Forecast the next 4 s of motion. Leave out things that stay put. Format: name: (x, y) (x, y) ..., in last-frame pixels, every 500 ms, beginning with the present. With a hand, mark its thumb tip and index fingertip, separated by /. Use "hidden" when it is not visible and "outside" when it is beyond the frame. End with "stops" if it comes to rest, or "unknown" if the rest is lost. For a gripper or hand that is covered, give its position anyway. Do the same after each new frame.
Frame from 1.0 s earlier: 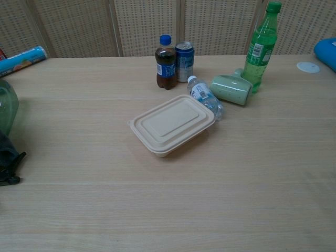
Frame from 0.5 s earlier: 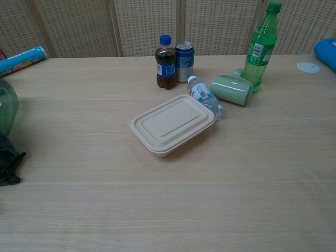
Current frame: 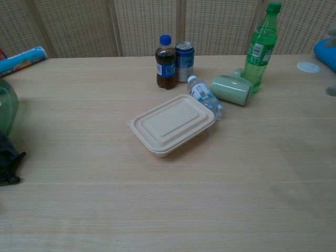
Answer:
green soda bottle: (261, 50) (261, 50) (261, 50) (261, 50) (261, 50) (260, 51) (257, 52) (262, 43) (280, 13)
green ceramic mug: (232, 88) (232, 88) (232, 88) (232, 88) (232, 88) (231, 88) (227, 89) stops
small clear water bottle: (206, 98) (206, 98) (206, 98) (206, 98) (206, 98) (204, 98) (197, 100) stops
beige lidded food box: (172, 125) (172, 125) (172, 125) (172, 125) (172, 125) (171, 126) (164, 129) stops
robot hand: (327, 91)/(328, 32) (295, 67)/(304, 30) (276, 51)/(288, 27) (266, 33)/(282, 15) (258, 23)/(279, 6) (253, 25)/(277, 5) (257, 24)/(280, 12) (264, 9)/(284, 0) outside

